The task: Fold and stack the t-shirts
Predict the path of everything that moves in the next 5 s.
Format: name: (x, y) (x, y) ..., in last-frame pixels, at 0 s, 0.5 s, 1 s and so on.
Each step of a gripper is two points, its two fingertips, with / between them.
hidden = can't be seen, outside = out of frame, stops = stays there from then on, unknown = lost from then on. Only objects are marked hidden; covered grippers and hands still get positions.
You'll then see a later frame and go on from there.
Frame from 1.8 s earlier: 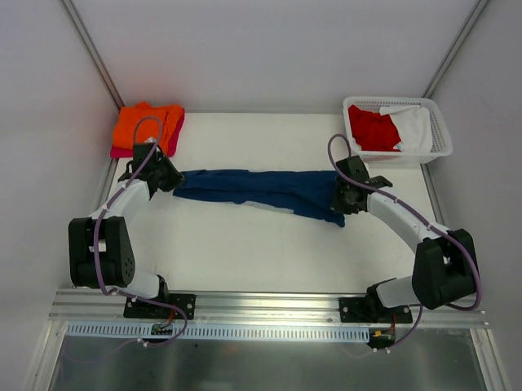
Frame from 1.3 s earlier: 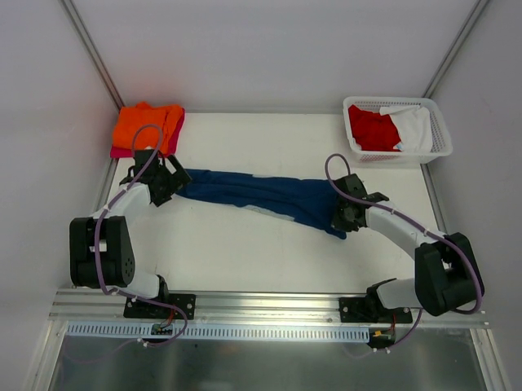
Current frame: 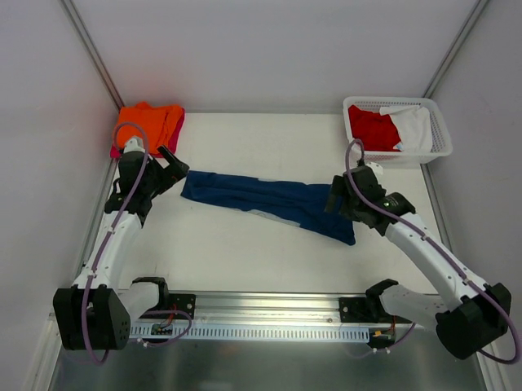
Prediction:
dark blue t-shirt: (270, 204) (270, 202) (270, 201) (264, 186) (255, 170) (250, 168) (248, 167) (248, 167) (247, 170) (251, 179) (256, 192)
robot's left gripper: (166, 181)/(187, 166) (166, 177)/(187, 163) (166, 179)/(187, 165) (168, 177)/(190, 165) (171, 181)/(192, 169) (176, 182)/(198, 170) (171, 179)/(194, 168) (162, 184)/(186, 173) (151, 183)/(177, 173) stops
robot's right gripper: (328, 206)/(357, 214) (328, 206)/(338, 209) (331, 205)/(331, 205) (326, 181)/(326, 181) (302, 150)/(305, 152) (278, 122)/(292, 135) (250, 117)/(274, 124) (188, 185)/(211, 187) (177, 204)/(187, 204) (188, 209)/(188, 209) (207, 234)/(207, 234)

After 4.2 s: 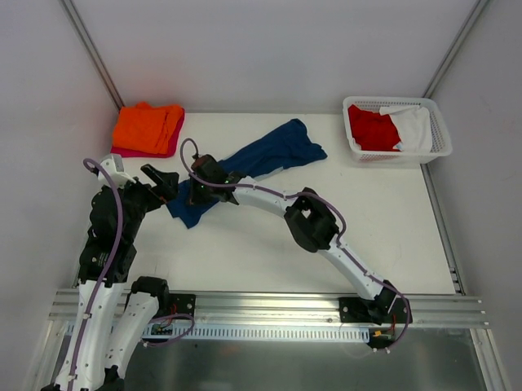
dark blue t-shirt: (247, 170) (253, 183) (258, 196) (265, 207) (278, 209) (283, 209) stops
robot's left gripper: (151, 184)/(176, 173) (151, 187)/(177, 177) (153, 187)/(179, 177) (162, 192)/(186, 182) (169, 197)/(192, 188) (172, 196)/(195, 188) (221, 233)/(244, 231) (271, 256)/(296, 267) (274, 264)/(298, 275) (279, 267)/(288, 270) (284, 269)/(286, 269)
robot's right gripper: (185, 204)/(185, 204) (189, 211)/(189, 211) (220, 248)/(220, 248) (266, 270)/(266, 270) (282, 262)/(299, 266) (280, 244)/(310, 244) (317, 217)/(349, 222) (319, 232)/(350, 235) (315, 233)/(345, 237) (319, 236)/(348, 240) (320, 238)/(349, 242)

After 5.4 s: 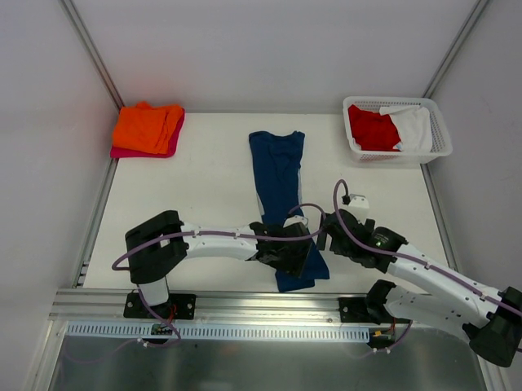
dark blue t-shirt: (284, 210) (284, 210) (284, 210) (284, 210) (283, 210) (280, 211) (276, 213) stops
robot's left gripper: (281, 266)/(299, 274) (283, 263)/(297, 269) (285, 266)/(296, 271) (289, 269)/(289, 269) (287, 269)/(287, 269) (284, 262)/(284, 262) (257, 271)/(257, 271) (234, 272)/(262, 273) (228, 270)/(257, 271) (211, 285)/(239, 284) (221, 281)/(246, 281)
robot's right gripper: (320, 239)/(349, 244) (321, 239)/(349, 244) (322, 240)/(351, 245) (324, 242)/(352, 246) (324, 243)/(353, 248) (324, 244)/(352, 249) (324, 246)/(353, 250) (323, 250)/(352, 253) (306, 260)/(334, 263) (295, 270)/(323, 272) (282, 266)/(311, 267)

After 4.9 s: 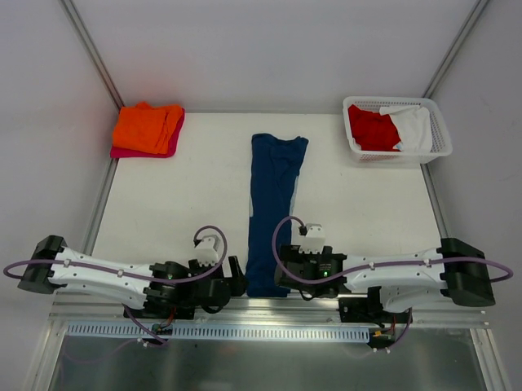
robot's left gripper: (221, 283)/(247, 283) (222, 283)/(245, 282) (240, 277)/(250, 279) (249, 277)/(263, 296) (259, 267)/(271, 284) (251, 263)/(264, 275) (242, 262)/(257, 271) (252, 265)/(265, 269) (249, 273)/(261, 279) (243, 289)/(258, 292) (245, 277)/(266, 283)
robot's right gripper: (280, 267)/(309, 269) (288, 268)/(313, 272) (295, 281)/(324, 283) (293, 279)/(311, 262) (296, 264)/(316, 251) (307, 236)/(323, 244) (300, 249)/(313, 256) (274, 247)/(283, 255) (266, 255)/(275, 263) (296, 253)/(312, 261) (307, 258)/(329, 268)

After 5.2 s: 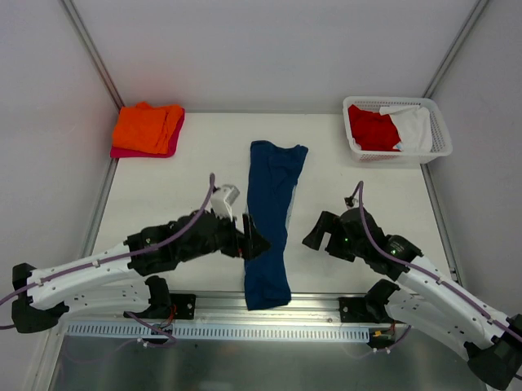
dark blue t-shirt: (271, 223) (271, 223) (271, 223) (271, 223) (271, 222) (271, 222) (270, 212) (269, 201) stops
robot's left gripper: (250, 241)/(271, 247) (277, 202)/(284, 205) (286, 167)/(296, 170) (268, 161)/(280, 164) (280, 159)/(280, 159) (275, 160)/(275, 160) (276, 153)/(276, 153) (269, 135)/(269, 135) (264, 115)/(280, 113) (240, 120)/(264, 120) (212, 249)/(232, 245)
robot's right gripper: (304, 242)/(327, 250) (308, 241)/(330, 248) (315, 250)/(336, 257) (318, 254)/(339, 262) (323, 259)/(344, 268) (333, 254)/(353, 263) (342, 245)/(364, 255) (343, 234)/(368, 244) (339, 229)/(366, 237) (326, 220)/(355, 225) (300, 239)/(323, 246)

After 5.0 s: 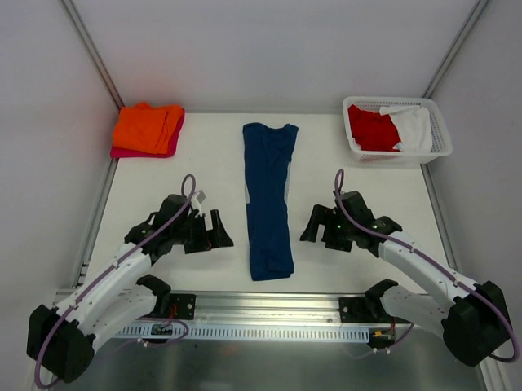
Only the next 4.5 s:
robot's left gripper: (212, 247)/(233, 243) (226, 275)/(242, 269) (247, 282)/(264, 278) (247, 277)/(263, 273) (238, 268)/(255, 264) (243, 264)/(260, 259) (255, 264)/(269, 260) (255, 266)/(259, 265) (255, 267)/(256, 266) (258, 257)/(259, 257)
robot's right gripper: (301, 238)/(324, 245) (291, 253)/(313, 260) (284, 258)/(305, 266) (279, 259)/(295, 265) (277, 259)/(292, 265) (275, 257)/(289, 263) (274, 257)/(287, 263) (281, 261)/(286, 264) (283, 264)/(283, 264) (291, 255)/(291, 255)

